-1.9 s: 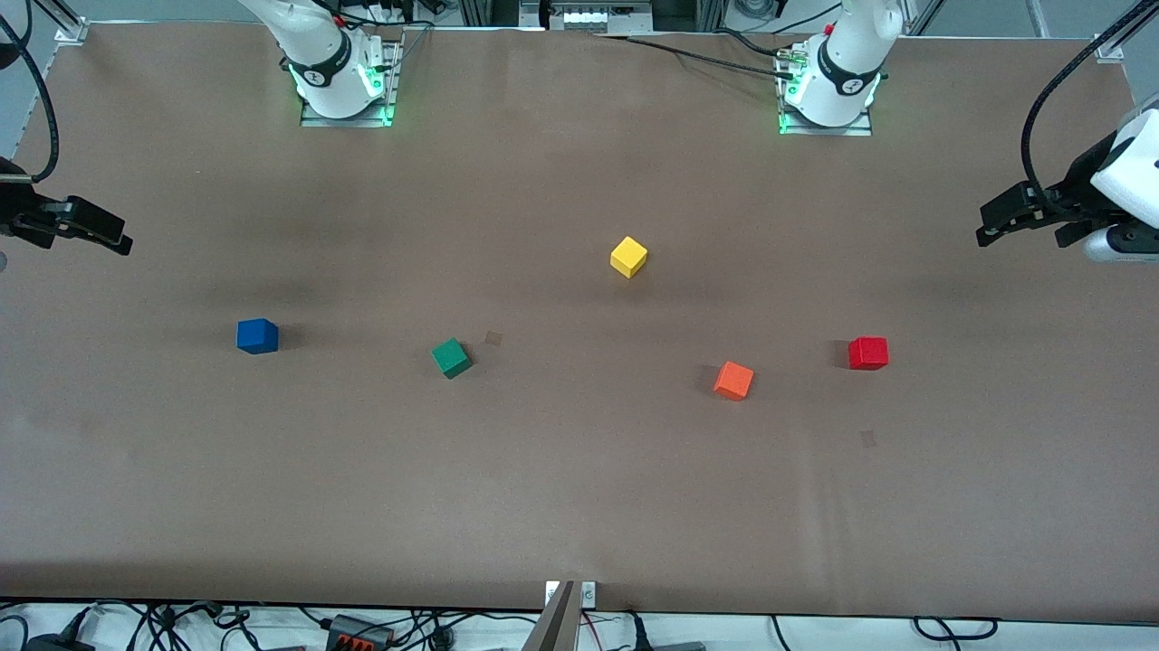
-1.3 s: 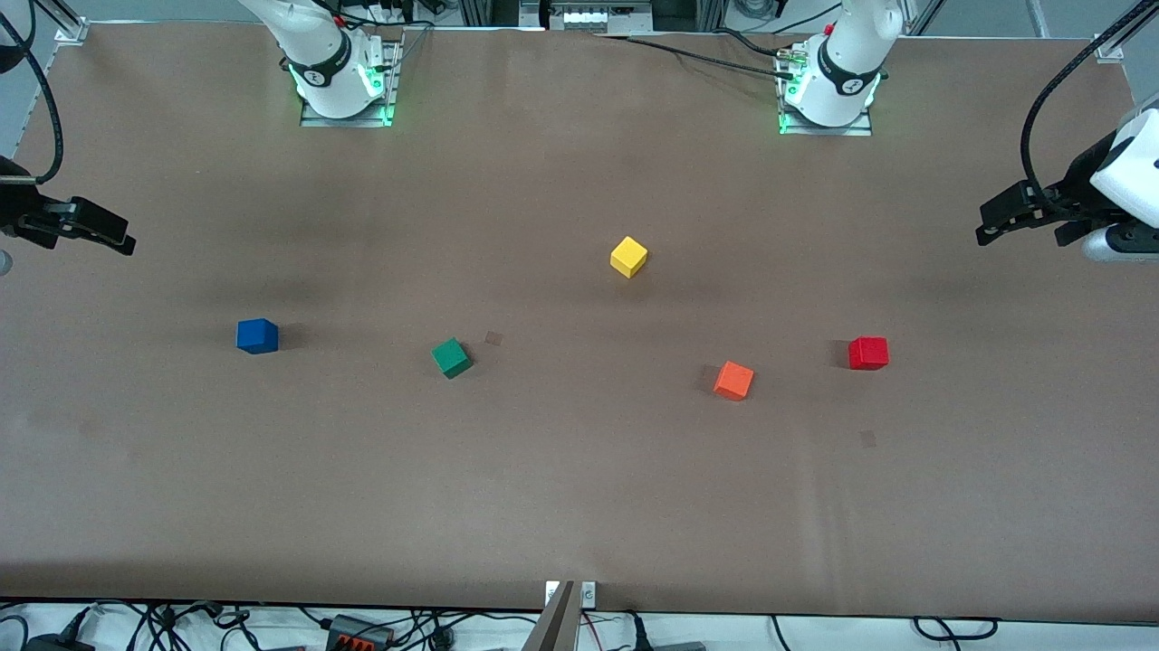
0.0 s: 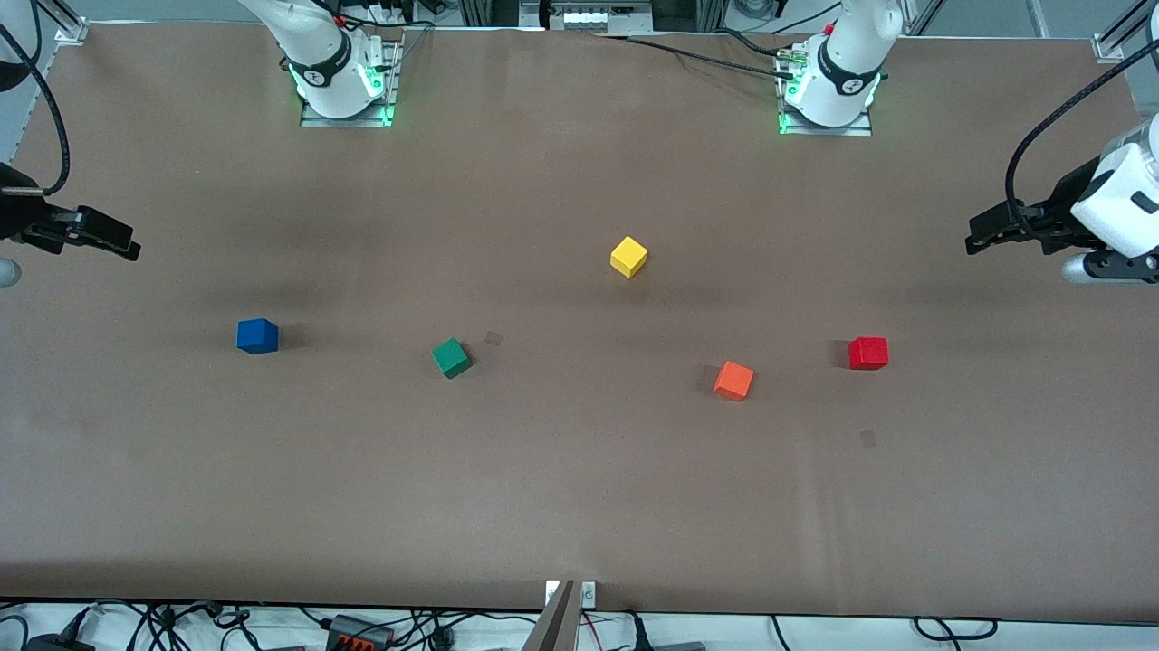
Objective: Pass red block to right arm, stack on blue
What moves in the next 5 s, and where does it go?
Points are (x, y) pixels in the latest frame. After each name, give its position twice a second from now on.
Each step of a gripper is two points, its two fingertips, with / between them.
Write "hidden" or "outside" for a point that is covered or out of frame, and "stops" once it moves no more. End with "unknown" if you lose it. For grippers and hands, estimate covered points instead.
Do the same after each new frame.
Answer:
red block: (869, 353) (869, 353) (869, 353) (869, 353) (869, 353) (869, 353) (869, 353) (871, 356) (850, 339) (808, 307) (733, 279)
robot's left gripper: (969, 247)/(1039, 248) (931, 273)/(993, 274) (888, 336)/(942, 337) (868, 357)/(918, 361) (856, 351)/(904, 354) (850, 351)/(895, 354) (854, 353)/(881, 355) (856, 351)/(884, 358) (845, 330)/(867, 346) (809, 299)/(817, 324) (736, 260)/(728, 296)
robot's right gripper: (64, 247)/(133, 253) (65, 247)/(134, 253) (66, 247)/(135, 253) (64, 255)/(133, 261) (68, 259)/(137, 264) (69, 259)/(138, 265) (59, 261)/(129, 267) (57, 264)/(128, 270) (57, 264)/(127, 270) (56, 264)/(126, 270) (118, 274)/(180, 274)

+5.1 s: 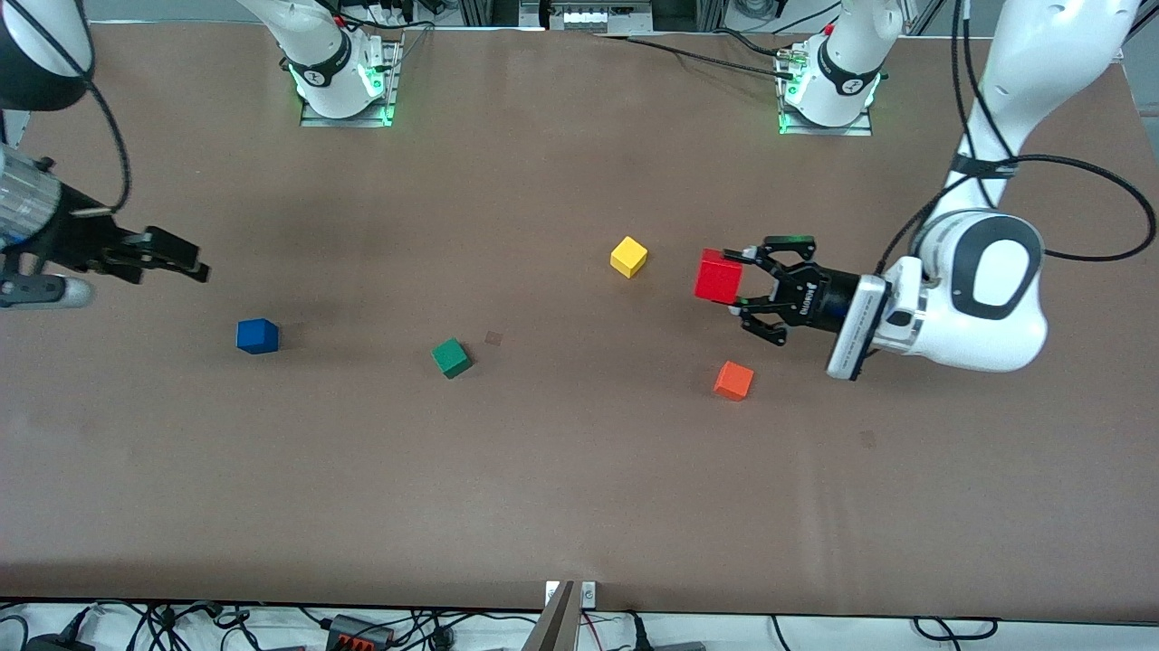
red block: (719, 277) (608, 296) (530, 291) (518, 283) (506, 275) (495, 268) (494, 268) (497, 271) (497, 273) (457, 288) (356, 315)
robot's left gripper: (722, 256)/(713, 293) (603, 276)/(603, 319) (522, 270)/(528, 312) (493, 250)/(498, 292) (494, 251)/(499, 293) (494, 251)/(499, 293) (494, 251)/(499, 293) (495, 253)/(500, 295) (505, 242)/(514, 313) (604, 261)/(603, 334) (725, 254)/(709, 319)
robot's right gripper: (143, 277)/(203, 275) (301, 272)/(331, 262) (390, 263)/(399, 250) (443, 275)/(440, 271) (466, 264)/(459, 261) (484, 267)/(481, 266) (493, 265)/(492, 263) (498, 268)/(497, 263) (500, 269)/(498, 265) (465, 290)/(470, 285) (341, 308)/(361, 303)

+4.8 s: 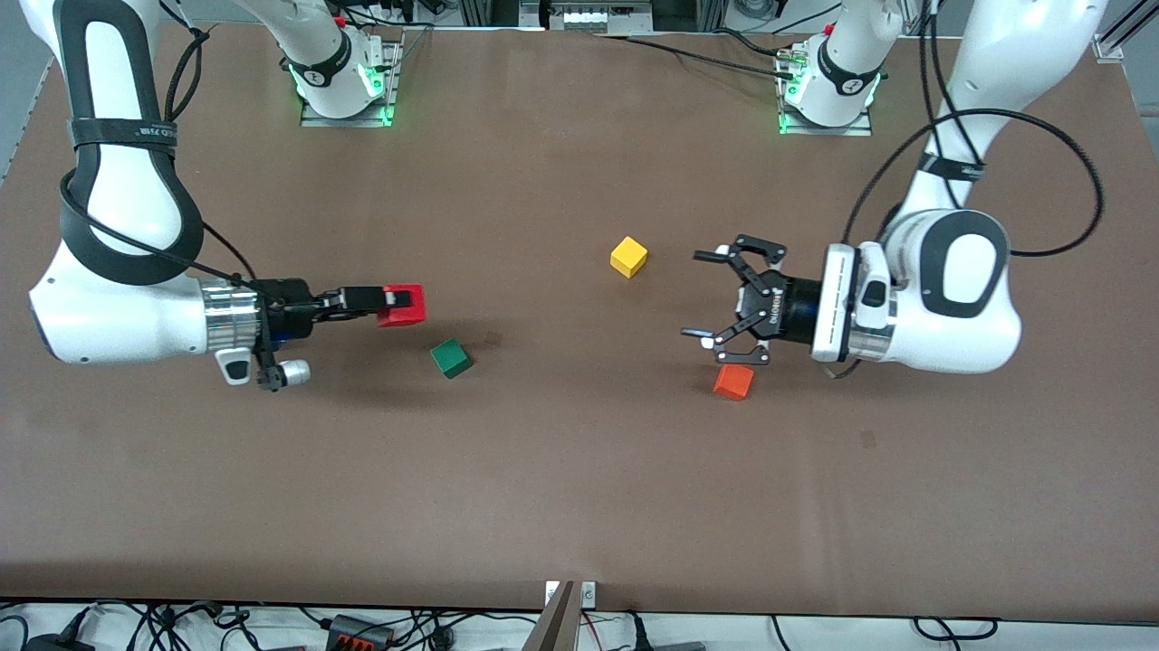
red block: (400, 306) (293, 327) (261, 320) (239, 316) (234, 320) (232, 325) (231, 329) (236, 329) stops
robot's left gripper: (692, 257)/(681, 327) (761, 261)/(748, 318) (846, 292)/(867, 344) (946, 275)/(1001, 319) (956, 250)/(1032, 258) (981, 230)/(1057, 233) (965, 225)/(1040, 230) stops
robot's right gripper: (393, 303)/(407, 297) (273, 324)/(300, 321) (224, 314)/(255, 311) (217, 312)/(247, 310) (219, 316)/(248, 315) (213, 324)/(243, 322) (215, 327)/(245, 325) (223, 326)/(252, 325) (225, 325)/(254, 324) (224, 324)/(256, 322) (187, 319)/(240, 316)

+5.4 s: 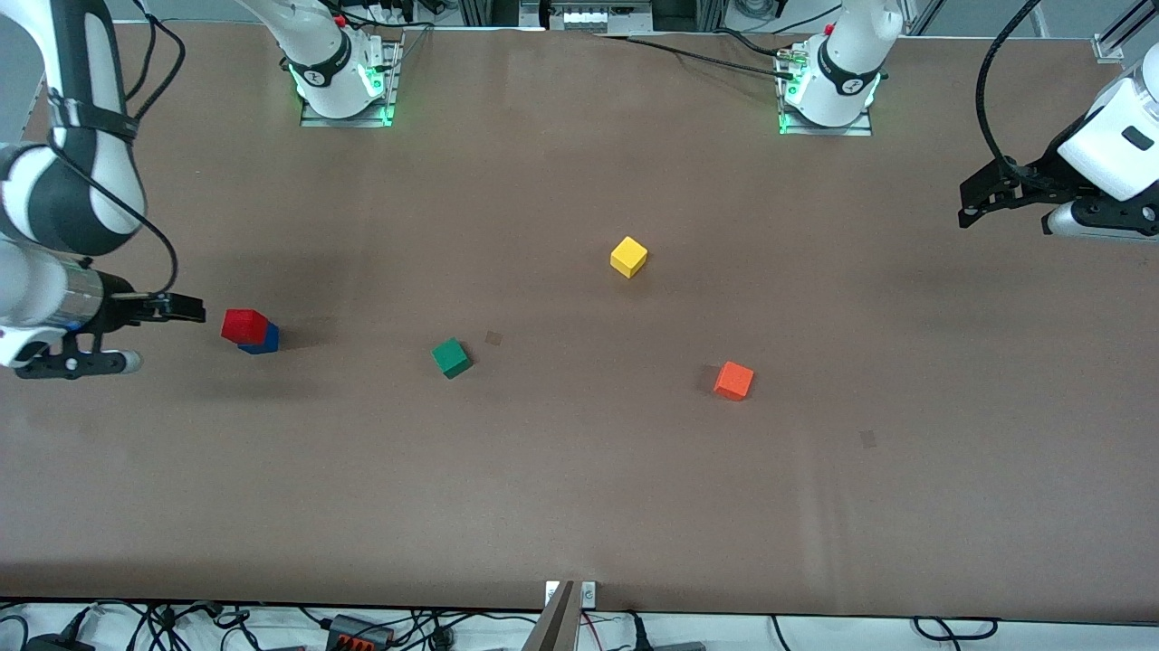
robot's right gripper: (141, 318)/(200, 315) (79, 295)/(146, 296) (53, 290)/(123, 294) (21, 280)/(92, 286) (32, 267)/(101, 275) (52, 250)/(121, 257) (52, 240)/(122, 247) stops

